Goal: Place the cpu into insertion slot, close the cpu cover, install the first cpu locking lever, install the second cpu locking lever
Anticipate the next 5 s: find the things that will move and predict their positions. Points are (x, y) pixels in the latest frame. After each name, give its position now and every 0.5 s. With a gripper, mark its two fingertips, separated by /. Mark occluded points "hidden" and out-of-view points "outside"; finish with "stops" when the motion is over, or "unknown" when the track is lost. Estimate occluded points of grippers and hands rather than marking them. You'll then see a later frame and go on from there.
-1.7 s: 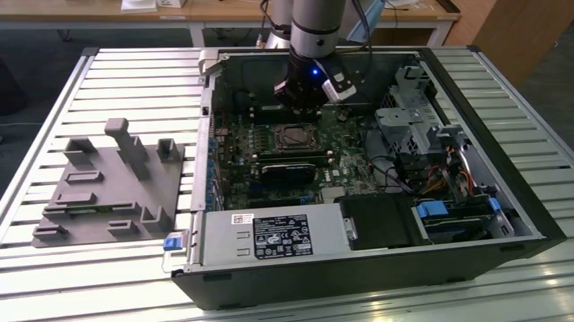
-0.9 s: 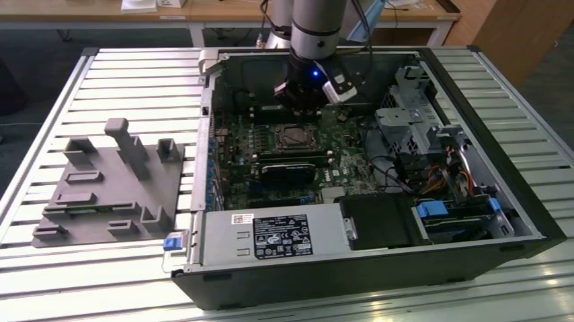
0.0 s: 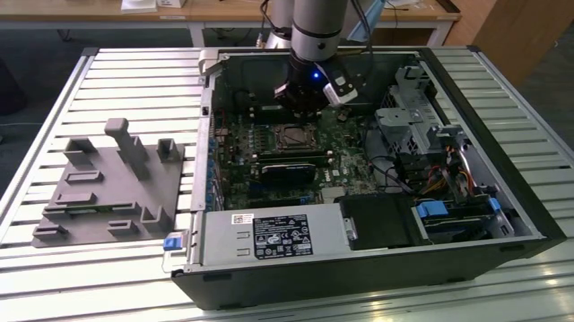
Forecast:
gripper: (301, 127)/(301, 127) (302, 126)/(301, 126) (302, 122)/(302, 122) (302, 122)/(302, 122) (303, 124)/(303, 124) (304, 129)/(304, 129) (305, 134)/(305, 134) (304, 135)/(304, 135) (305, 138)/(305, 138) (306, 143)/(306, 143) (304, 145)/(304, 145)

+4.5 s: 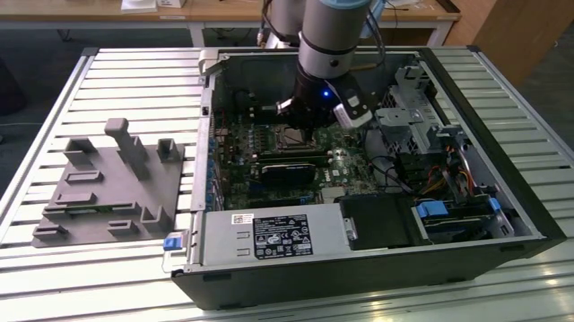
gripper: (306, 143)/(306, 143) (304, 145)/(304, 145) (295, 146)/(295, 146) (291, 147)/(291, 147) (290, 150)/(290, 150) (286, 151)/(286, 151) (284, 153)/(284, 153) (284, 154)/(284, 154) (283, 154)/(282, 154) stops

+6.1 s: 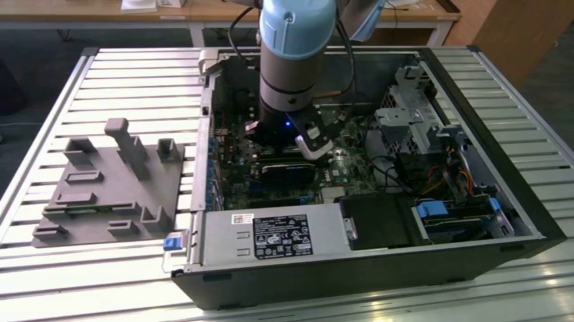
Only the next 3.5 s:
gripper: (278, 156)/(278, 156) (277, 155)/(277, 155) (277, 154)/(277, 155) (277, 153)/(277, 153) (276, 153)/(276, 153) (276, 150)/(275, 150) (276, 143)/(276, 143) (276, 142)/(276, 142)

